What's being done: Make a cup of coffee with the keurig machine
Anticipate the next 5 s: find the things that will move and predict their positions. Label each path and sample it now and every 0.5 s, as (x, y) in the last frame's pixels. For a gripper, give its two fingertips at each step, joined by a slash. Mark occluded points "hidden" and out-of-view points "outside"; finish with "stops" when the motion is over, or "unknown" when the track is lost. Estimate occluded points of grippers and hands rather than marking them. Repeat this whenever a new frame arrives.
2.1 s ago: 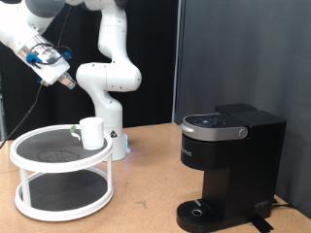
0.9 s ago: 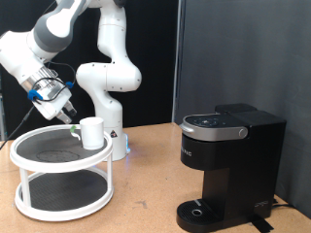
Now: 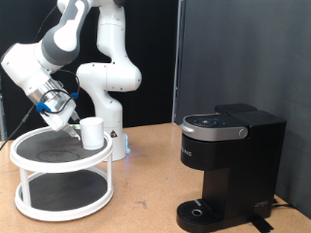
white mug: (91, 133) (91, 133) (92, 131) (94, 126) (105, 125) (111, 128) (122, 139) (140, 150) (151, 165) (160, 176) (173, 181)
gripper: (79, 125)/(76, 134) (79, 127)/(77, 132) (78, 129)/(78, 129) (81, 123)/(81, 123) (92, 122)/(92, 122) (97, 124)/(97, 124) (108, 133)/(108, 133) (126, 143)/(126, 143) (136, 157)/(136, 157) (145, 169)/(145, 169) (158, 175)/(158, 175)

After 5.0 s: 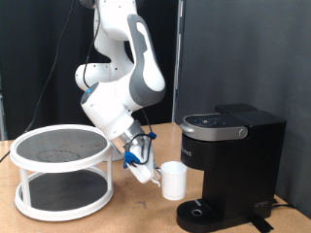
white mug: (173, 181) (185, 186) (189, 189) (193, 192) (196, 199) stops
gripper: (158, 175)/(158, 175) (170, 179)/(170, 179) (176, 184)/(176, 184) (179, 186)/(179, 186) (180, 187)/(181, 189) (177, 182)/(178, 194) (162, 169)/(164, 181) (158, 162)/(162, 174) (152, 145)/(157, 156) (149, 136)/(153, 146) (153, 123)/(155, 129)

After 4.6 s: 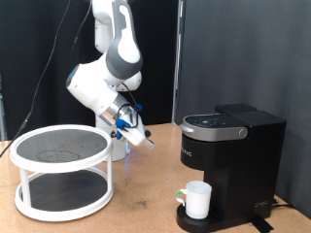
gripper: (150, 136)/(152, 145) (154, 119)/(156, 124) (157, 104)/(159, 109) (157, 104)/(159, 108) (157, 91)/(164, 95) (157, 89)/(164, 93) (157, 89)/(165, 93) (159, 85)/(172, 88) (162, 79)/(177, 83) (165, 80)/(180, 84) (163, 87)/(177, 93)

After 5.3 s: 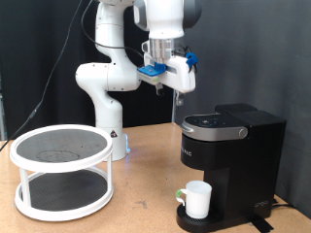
gripper: (163, 96)/(177, 103) (165, 107)/(180, 115) (168, 114)/(182, 123) (167, 114)/(182, 123) (167, 114)/(182, 123) (168, 113)/(183, 121) (169, 103)/(184, 108) (181, 96)/(196, 97) (186, 76)/(205, 80) (195, 77)/(216, 83) (196, 92)/(217, 99)

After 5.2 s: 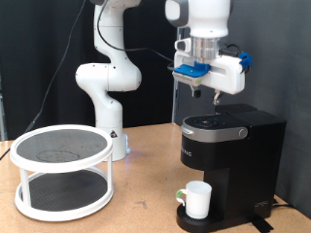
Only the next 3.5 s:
gripper: (198, 98)/(213, 103) (202, 109)/(203, 110) (203, 120)/(203, 120) stops

